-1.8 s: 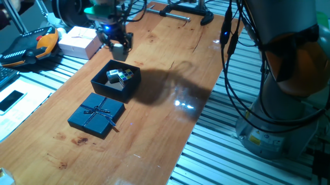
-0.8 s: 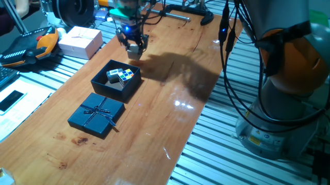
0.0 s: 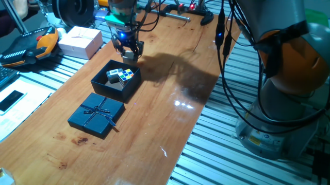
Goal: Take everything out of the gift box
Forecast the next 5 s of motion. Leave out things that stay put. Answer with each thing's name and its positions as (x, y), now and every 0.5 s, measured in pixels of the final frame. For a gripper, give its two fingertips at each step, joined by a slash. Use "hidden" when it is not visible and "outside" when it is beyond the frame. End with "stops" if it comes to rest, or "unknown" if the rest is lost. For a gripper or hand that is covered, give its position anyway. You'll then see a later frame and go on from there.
gripper: (126, 56)/(136, 59) (125, 58)/(135, 61) (125, 59)/(135, 62) (124, 56)/(137, 60) (123, 51)/(136, 54) (119, 49)/(132, 51) (115, 51)/(124, 51) (117, 56)/(118, 55) (116, 57)/(116, 57) (114, 61)/(114, 61) (113, 63)/(113, 63)

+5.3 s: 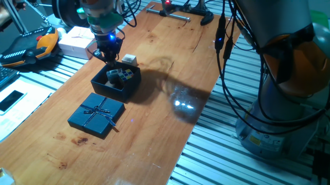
gripper: (113, 64)/(113, 64) (112, 65)/(112, 65) (112, 66)/(112, 66) (112, 66)/(112, 66) (111, 69)/(112, 65) (112, 72)/(113, 67) (112, 75)/(114, 67) (112, 76)/(114, 68) stops

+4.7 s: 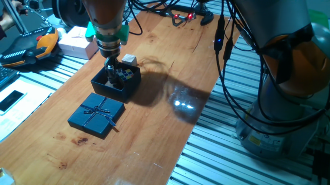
small white block with label: (115, 76) (115, 76) (114, 75) (114, 74) (114, 70) (114, 67) (115, 60) (122, 50) (130, 46) (136, 47) (140, 49)
gripper: (113, 78)/(115, 69) (113, 77)/(115, 70) (114, 76)/(115, 72) (113, 75)/(114, 71) (112, 72)/(113, 68) (111, 66)/(112, 62) (111, 60)/(113, 56) (117, 50)/(119, 47) (126, 46)/(128, 42) (133, 47)/(135, 43) (137, 49)/(139, 45)

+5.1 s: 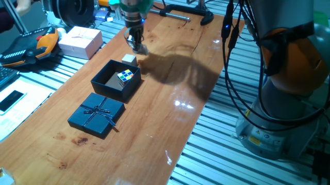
small white block with label: (140, 49) (142, 53) (143, 57) stops
gripper: (137, 49)/(140, 46) (140, 53)/(143, 50) (140, 56)/(142, 53) (139, 57)/(143, 52) (138, 54)/(143, 48) (129, 52)/(136, 45) (122, 57)/(131, 50) (115, 66)/(127, 59) (113, 73)/(129, 66) (116, 77)/(131, 70) (117, 78)/(133, 71)

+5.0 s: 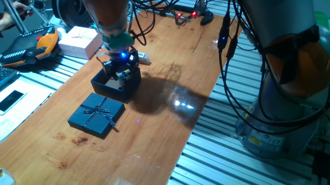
Rubik's cube: (126, 79) (126, 79) (126, 79) (125, 78) (125, 77) (124, 72) (128, 63) (131, 56) (139, 52) (144, 57) (144, 62)
gripper: (117, 78)/(133, 71) (117, 79)/(133, 72) (118, 80)/(134, 73) (119, 81)/(132, 75) (119, 80)/(131, 74) (116, 73)/(129, 66) (117, 62)/(130, 56) (124, 55)/(135, 48) (133, 53)/(143, 46) (139, 58)/(148, 51) (139, 62)/(148, 56)

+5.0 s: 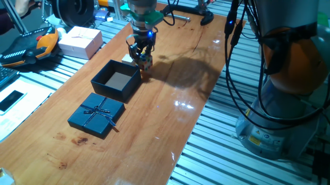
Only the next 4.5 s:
gripper: (139, 62)/(148, 56) (139, 64)/(149, 58) (139, 65)/(148, 59) (139, 65)/(149, 58) (138, 63)/(149, 56) (137, 55)/(143, 51) (131, 47)/(131, 47) (125, 43)/(125, 43) (121, 45)/(121, 45) (120, 45)/(120, 45)

